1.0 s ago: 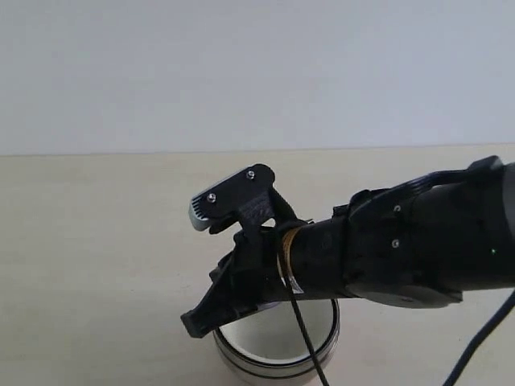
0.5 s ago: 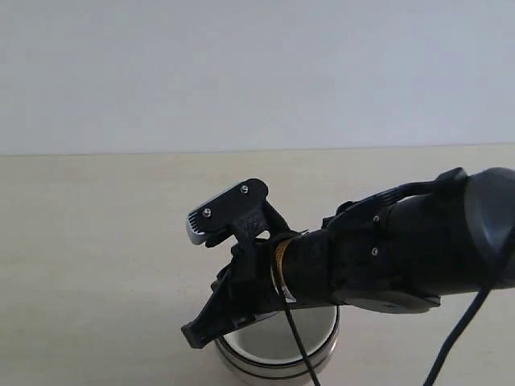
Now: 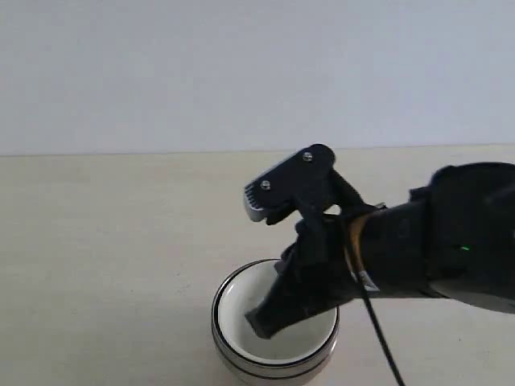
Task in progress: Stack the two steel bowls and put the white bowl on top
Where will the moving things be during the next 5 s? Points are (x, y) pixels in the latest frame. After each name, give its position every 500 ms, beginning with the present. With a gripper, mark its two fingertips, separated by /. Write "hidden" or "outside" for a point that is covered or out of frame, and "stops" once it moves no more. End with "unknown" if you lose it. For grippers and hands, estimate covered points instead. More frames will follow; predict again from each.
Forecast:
steel bowl: (275, 318) (269, 316) stops
steel bowl: (275, 332) (269, 329) stops
robot's right gripper: (279, 269)/(279, 269) (317, 333)/(317, 333) (310, 311)/(310, 311) (307, 317)/(308, 317) (335, 207)/(336, 207) outside outside stops

